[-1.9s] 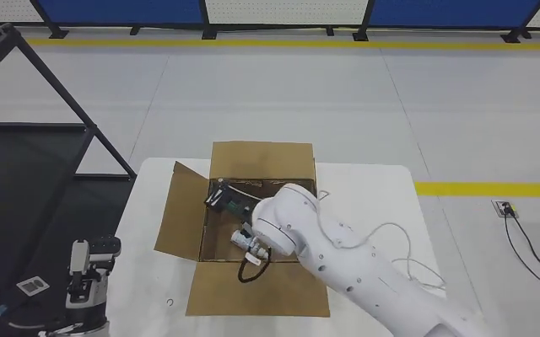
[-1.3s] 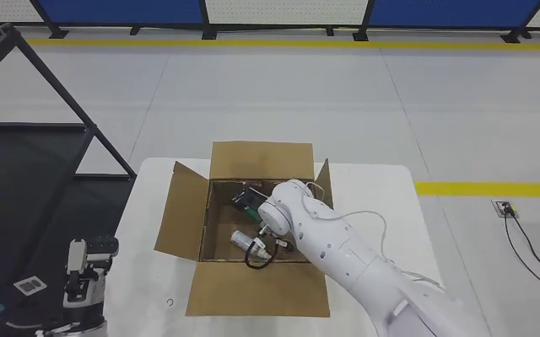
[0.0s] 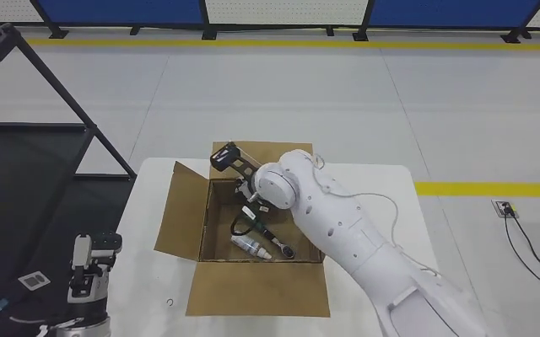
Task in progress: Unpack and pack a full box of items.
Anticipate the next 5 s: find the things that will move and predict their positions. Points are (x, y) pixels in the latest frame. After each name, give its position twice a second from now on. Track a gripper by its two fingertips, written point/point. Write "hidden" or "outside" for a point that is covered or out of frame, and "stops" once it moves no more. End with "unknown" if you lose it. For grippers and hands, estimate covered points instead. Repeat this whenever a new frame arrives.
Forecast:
robot's left gripper: (107, 234)/(80, 239) (117, 233)/(95, 238) (119, 233)/(103, 236) (141, 224)/(139, 223) (195, 228)/(205, 232) (218, 228)/(235, 226) (221, 231)/(240, 225) (211, 224)/(224, 223) (167, 226)/(167, 243) (171, 229)/(171, 244) (155, 260)/(140, 273)
robot's right gripper: (236, 192)/(239, 189) (257, 181)/(258, 180) (291, 166)/(292, 165) (320, 192)/(321, 192) (291, 199)/(292, 198) (279, 207)/(279, 207) (280, 211)/(280, 211) (284, 193)/(284, 193) (288, 176)/(310, 175) (297, 156)/(323, 164) (297, 153)/(317, 165)

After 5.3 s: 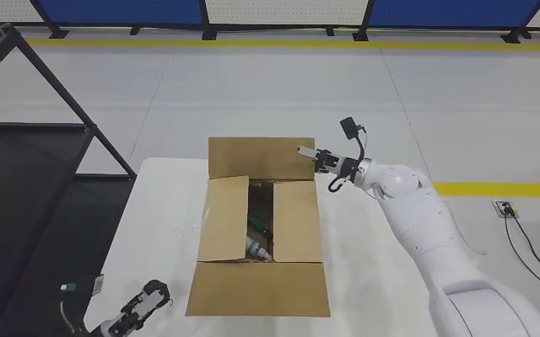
robot's left gripper: (163, 285)/(158, 294) (196, 308)/(196, 327) (193, 271)/(175, 285) (195, 224)/(195, 224) (205, 210)/(218, 203) (210, 207)/(227, 195) (211, 204)/(226, 191) (144, 220)/(138, 202) (151, 231)/(154, 211) (126, 247)/(173, 236) (128, 246)/(179, 238)
robot's right gripper: (299, 149)/(312, 161) (298, 148)/(309, 156) (297, 154)/(308, 159) (292, 166)/(301, 168) (286, 177)/(296, 189) (294, 175)/(297, 196) (294, 184)/(295, 207) (291, 193)/(298, 211) (290, 194)/(297, 211) (286, 201)/(294, 214) (282, 205)/(292, 214)

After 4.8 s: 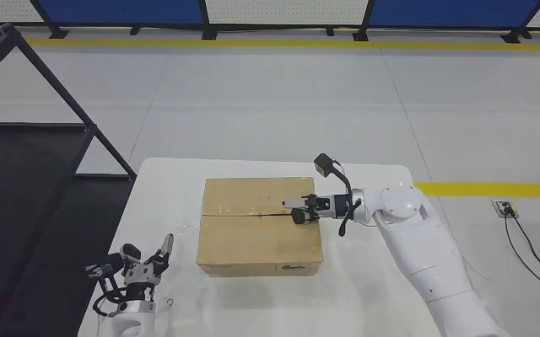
robot's left gripper: (126, 247)/(173, 235) (136, 240)/(189, 245) (147, 229)/(198, 240) (157, 224)/(205, 239) (156, 227)/(204, 241) (164, 222)/(209, 236) (158, 217)/(205, 225) (131, 221)/(184, 223) (99, 226)/(154, 218) (99, 228)/(142, 214) (163, 245)/(173, 221)
robot's right gripper: (284, 203)/(294, 213) (279, 210)/(291, 218) (278, 211)/(290, 219) (273, 213)/(287, 220) (273, 212)/(287, 220) (273, 211)/(286, 219) (273, 212)/(286, 219) (272, 210)/(286, 219) (273, 209)/(286, 218) stops

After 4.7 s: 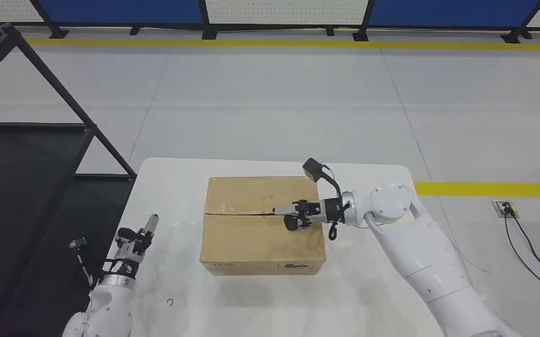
clear tape strip: (188, 227) (188, 227) (188, 227) (189, 227) (189, 226) (190, 221) (190, 218) (190, 218) (191, 216) (192, 214) (188, 210)
robot's left gripper: (125, 232)/(156, 215) (176, 251)/(177, 223) (185, 246)/(171, 212) (191, 243)/(171, 205) (202, 240)/(181, 201) (205, 230)/(180, 194) (189, 222)/(159, 192) (191, 235)/(166, 202) (202, 241)/(181, 205) (203, 224)/(177, 192) (185, 214)/(150, 187)
robot's right gripper: (275, 210)/(287, 220) (278, 209)/(290, 220) (281, 210)/(292, 222) (285, 211)/(295, 223) (286, 214)/(295, 225) (286, 216)/(295, 226) (282, 215)/(292, 225) (279, 213)/(290, 224) (278, 211)/(289, 222) (277, 212)/(288, 223) (272, 214)/(285, 224)

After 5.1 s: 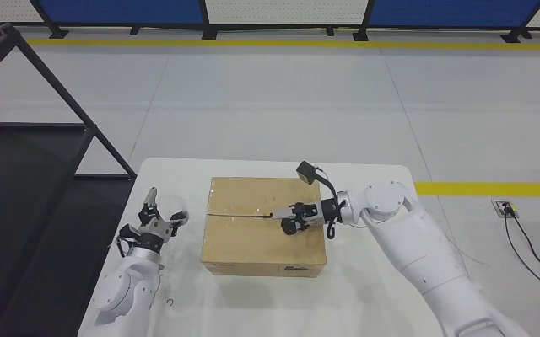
clear tape strip: (187, 209) (190, 210) (193, 210) (194, 206) (195, 200) (199, 192) (207, 186) (224, 197) (228, 200) stops
robot's left gripper: (184, 214)/(150, 188) (193, 220)/(161, 192) (195, 216)/(161, 190) (201, 208)/(170, 183) (192, 202)/(154, 180) (190, 190)/(145, 169) (205, 185)/(166, 161) (226, 189)/(196, 163) (219, 187)/(189, 161) (163, 210)/(137, 175) (170, 223)/(154, 186)
robot's right gripper: (272, 214)/(285, 225) (270, 215)/(284, 225) (272, 212)/(286, 223) (274, 212)/(287, 222) (273, 214)/(286, 223) (273, 216)/(286, 225) (274, 215)/(286, 224) (278, 204)/(292, 215) stops

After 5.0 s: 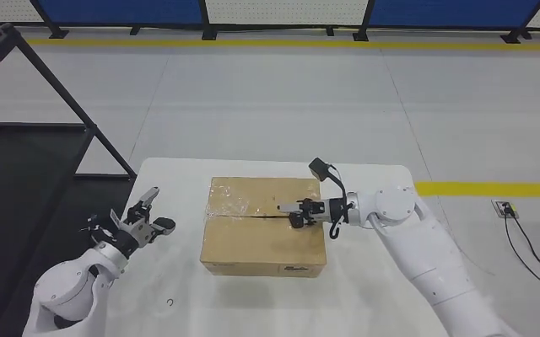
robot's left gripper: (170, 223)/(154, 186) (184, 197)/(180, 167) (200, 191)/(202, 177) (206, 191)/(209, 180) (205, 186)/(205, 186) (197, 182)/(197, 181) (202, 188)/(204, 176) (207, 182)/(207, 179) (205, 177)/(205, 176) (223, 175)/(223, 175) (232, 171)/(232, 171)

